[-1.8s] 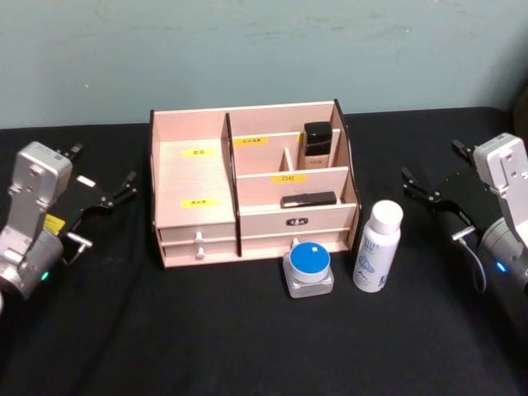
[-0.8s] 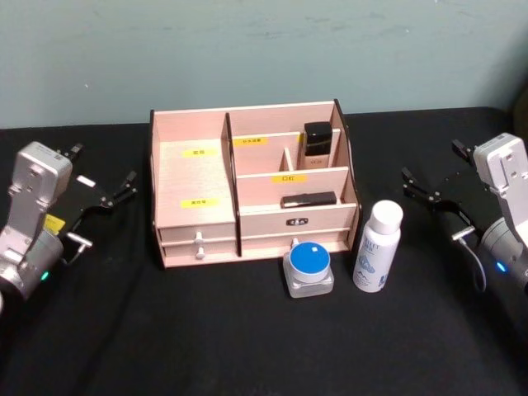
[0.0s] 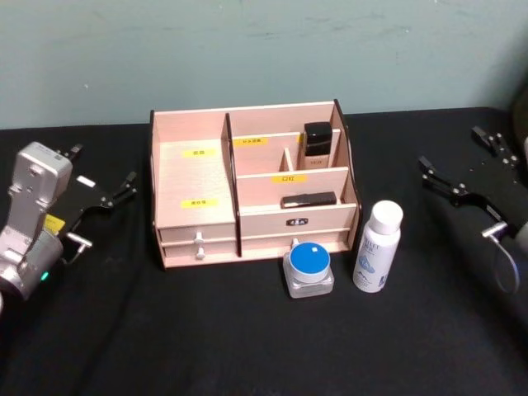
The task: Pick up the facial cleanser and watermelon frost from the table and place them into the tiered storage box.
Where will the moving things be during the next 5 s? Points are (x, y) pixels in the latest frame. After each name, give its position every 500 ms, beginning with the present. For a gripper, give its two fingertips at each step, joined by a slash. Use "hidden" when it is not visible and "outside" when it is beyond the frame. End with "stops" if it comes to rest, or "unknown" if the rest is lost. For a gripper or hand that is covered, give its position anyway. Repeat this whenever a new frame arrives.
white facial cleanser bottle: (377, 247) (377, 247) (377, 247) (377, 247) (377, 247) (377, 247) (377, 247) (377, 246) (376, 244) (378, 241) (382, 238)
robot's right gripper: (425, 161)/(476, 133) (434, 173)/(486, 140) (413, 233)/(458, 200) (399, 270)/(439, 240) (383, 283)/(421, 252) (368, 272)/(406, 241) (363, 256)/(401, 226) (356, 247)/(393, 217) (351, 240)/(388, 211) (352, 239)/(387, 211) (358, 234)/(381, 216)

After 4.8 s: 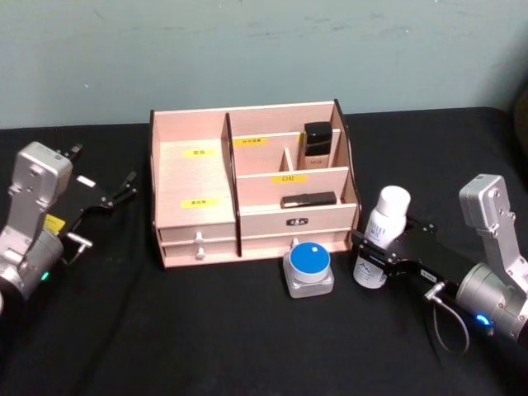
white facial cleanser bottle: (381, 238) (384, 238) (383, 223) (367, 183) (327, 143) (290, 122) (281, 122) (271, 123) (263, 125) (265, 136) (266, 147)
robot's right gripper: (356, 235)/(382, 214) (360, 233)/(383, 215) (359, 223)/(383, 202) (341, 182)/(366, 157) (298, 139)/(324, 116) (264, 121)/(289, 99) (251, 120)/(276, 100) (241, 117)/(265, 97) (239, 123)/(263, 103) (242, 135)/(265, 115) (243, 147)/(267, 127)

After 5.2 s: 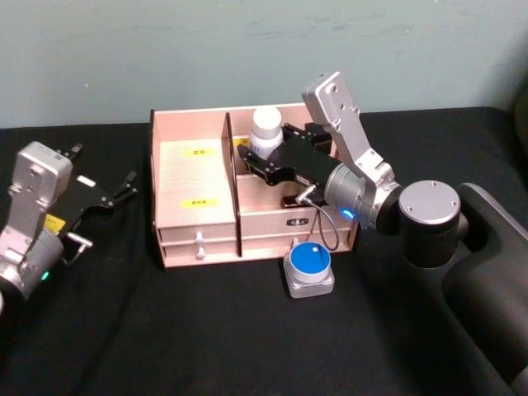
robot's right gripper: (244, 150)/(267, 130) (243, 152)/(268, 130) (237, 156)/(275, 124) (258, 153)/(298, 118) (298, 201)/(341, 163) (324, 274)/(367, 237) (317, 299)/(359, 264) (306, 289)/(346, 254) (294, 278)/(334, 246) (291, 275)/(331, 243) (287, 275)/(327, 243)

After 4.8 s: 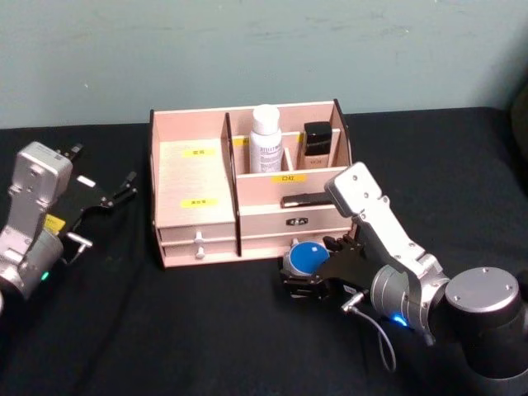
clear jar with blue lid: (309, 271) (308, 271) (307, 271) (304, 265) (272, 249) (244, 224) (219, 196) (203, 178) (200, 175) stops
robot's right gripper: (288, 275)/(328, 243) (289, 273)/(325, 244) (293, 270)/(322, 247) (291, 267)/(320, 243) (262, 249)/(292, 223) (205, 227)/(236, 198) (190, 192)/(222, 166) (187, 173)/(218, 149) (180, 172)/(212, 149) (183, 172)/(214, 150) (178, 177)/(221, 146)

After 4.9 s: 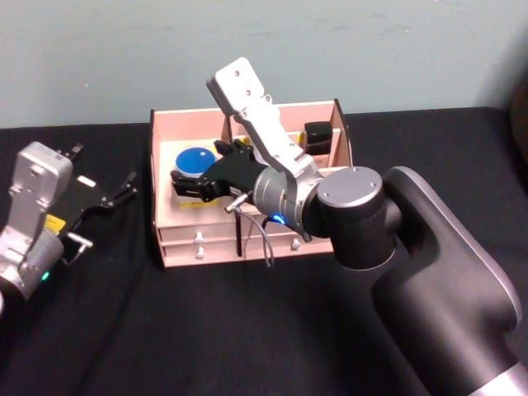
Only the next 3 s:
robot's right gripper: (179, 176)/(219, 147) (185, 156)/(230, 122) (245, 114)/(297, 83) (342, 104)/(398, 80) (367, 129)/(419, 110) (366, 133)/(418, 114) unknown

